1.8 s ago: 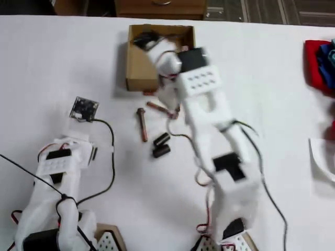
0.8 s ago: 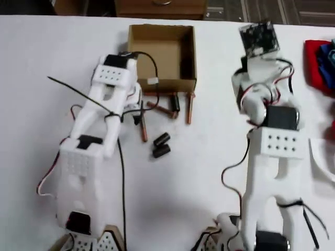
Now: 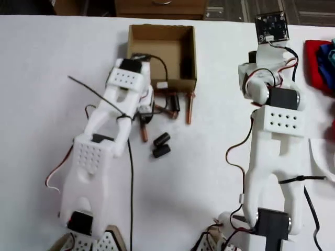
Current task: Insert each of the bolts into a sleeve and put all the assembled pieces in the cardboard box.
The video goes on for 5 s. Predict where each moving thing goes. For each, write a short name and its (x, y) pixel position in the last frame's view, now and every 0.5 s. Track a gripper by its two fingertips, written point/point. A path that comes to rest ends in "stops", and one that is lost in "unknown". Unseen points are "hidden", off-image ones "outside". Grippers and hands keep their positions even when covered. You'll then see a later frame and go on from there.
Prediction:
copper bolt: (142, 124) (142, 122) (142, 116) (135, 93) (130, 81) (133, 55) (154, 51) (170, 54) (170, 50) (170, 54) (168, 56)
black sleeve: hidden hidden hidden (240, 59) (208, 69) (196, 69) (179, 76) stops
left gripper: (136, 119)/(148, 121) (139, 116)/(149, 117) (140, 108)/(147, 109) (133, 81)/(140, 82) (126, 68)/(135, 69) (123, 46)/(135, 46) (141, 39)/(154, 40) (159, 41)/(172, 45) (158, 38)/(172, 42) (158, 42)/(172, 46) (156, 45)/(170, 49)
right gripper: (249, 62)/(259, 60) (249, 62)/(259, 60) (247, 62)/(258, 60) (235, 65)/(246, 63) (202, 74)/(214, 72) (189, 72)/(201, 73) (172, 79)/(185, 79) stops

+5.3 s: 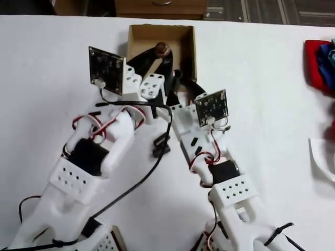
copper bolt: (169, 60) (170, 56) (172, 52) (172, 54) (176, 72) (178, 73) (180, 74) (182, 74) (180, 70) (179, 67) (177, 63)
left gripper: (157, 49)/(170, 53) (159, 44)/(173, 48) (162, 40)/(176, 43) (163, 41)/(176, 45) (168, 65)/(180, 70) (135, 54)/(150, 57) (102, 42)/(121, 44) (70, 30)/(91, 31) (77, 62)/(94, 63) (84, 94)/(97, 95) (92, 126)/(100, 127)
right gripper: (171, 81)/(183, 79) (171, 81)/(183, 79) (171, 81)/(183, 79) (171, 81)/(183, 79) (171, 81)/(183, 79) (171, 79)/(184, 78) (172, 78)/(186, 77) (173, 76)/(187, 76) (173, 73)/(186, 73) (173, 70)/(184, 69) (173, 66)/(183, 65)

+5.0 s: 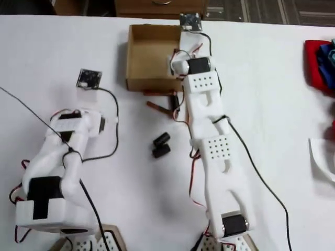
black sleeve: (162, 139) (162, 139) (162, 139) (162, 139) (162, 139) (161, 139) (161, 138) (160, 138) (156, 138) (150, 139) (150, 140)
left gripper: (92, 126)/(100, 127) (92, 126)/(100, 127) (92, 126)/(100, 127) (92, 125)/(100, 127) (92, 125)/(100, 127) (90, 125)/(98, 126) (86, 124)/(95, 124) (81, 123)/(90, 123) (74, 122)/(83, 121) (74, 122)/(83, 121) (69, 123)/(77, 121)
right gripper: (173, 66)/(183, 65) (174, 69)/(184, 68) (175, 72)/(186, 70) (177, 72)/(190, 70) (169, 96)/(182, 92) (160, 119)/(173, 113) (157, 129)/(170, 123) (155, 138)/(167, 130) (151, 133)/(164, 125) (146, 128)/(158, 118) (149, 140)/(158, 129)

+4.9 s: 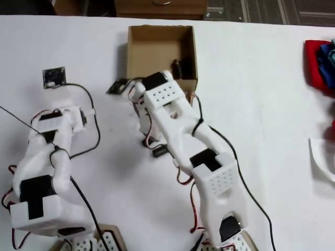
black sleeve: (150, 140) (150, 141) hidden hidden hidden hidden hidden hidden (158, 121) hidden hidden
black sleeve: (161, 151) (161, 151) hidden hidden hidden hidden (170, 147) stops
left gripper: (73, 122)/(82, 121) (51, 128)/(59, 123) stops
right gripper: (149, 140)/(159, 130) (150, 140)/(158, 128) (151, 147)/(157, 134) (152, 154)/(157, 141) (153, 143)/(159, 131) (154, 133)/(162, 122) (154, 126)/(163, 116) (154, 125)/(163, 115) (154, 124)/(163, 114) (152, 124)/(161, 114) (150, 125)/(159, 115)

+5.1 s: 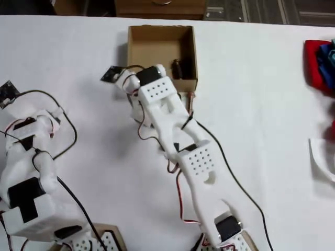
left gripper: (49, 128)/(57, 123) (49, 128)/(57, 123) (49, 128)/(57, 123) (49, 128)/(57, 123) (49, 128)/(57, 123) (49, 128)/(57, 123) (73, 122)/(82, 121) (128, 130)/(134, 137) (137, 122)/(143, 133) (148, 116)/(151, 127) (159, 111)/(159, 121)
right gripper: (150, 125)/(159, 115) (152, 129)/(161, 118) (151, 125)/(159, 116) (150, 125)/(157, 117) (149, 123)/(155, 116) (150, 123)/(156, 116) (157, 99)/(165, 94) (227, 115)/(236, 111) (248, 135)/(257, 133) (243, 136)/(252, 135) (238, 138)/(248, 136)

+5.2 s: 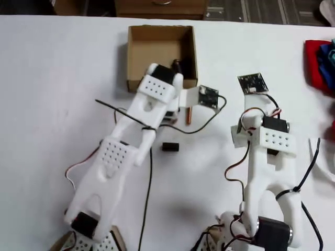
copper bolt: (163, 113) hidden hidden hidden hidden hidden (112, 88) (127, 78) (148, 73) (172, 72) (182, 77)
black sleeve: hidden hidden hidden hidden hidden hidden (201, 124) (178, 115) (178, 112) (178, 107) hidden
left gripper: (163, 109)/(163, 119) (153, 111)/(155, 119) (143, 113)/(148, 118) (131, 119)/(138, 122) (131, 110)/(138, 114) (120, 93)/(128, 96) (109, 80)/(118, 82) (120, 74)/(131, 76) (140, 67)/(154, 70) (166, 64)/(178, 70) (177, 68)/(188, 76)
right gripper: (237, 139)/(246, 136) (236, 139)/(246, 137) (236, 140)/(245, 138) (236, 140)/(245, 138) (235, 141)/(245, 139) (225, 138)/(235, 136) (195, 127)/(206, 124) (172, 118)/(185, 115) (172, 113)/(184, 111) (172, 108)/(184, 105) (172, 108)/(184, 105)

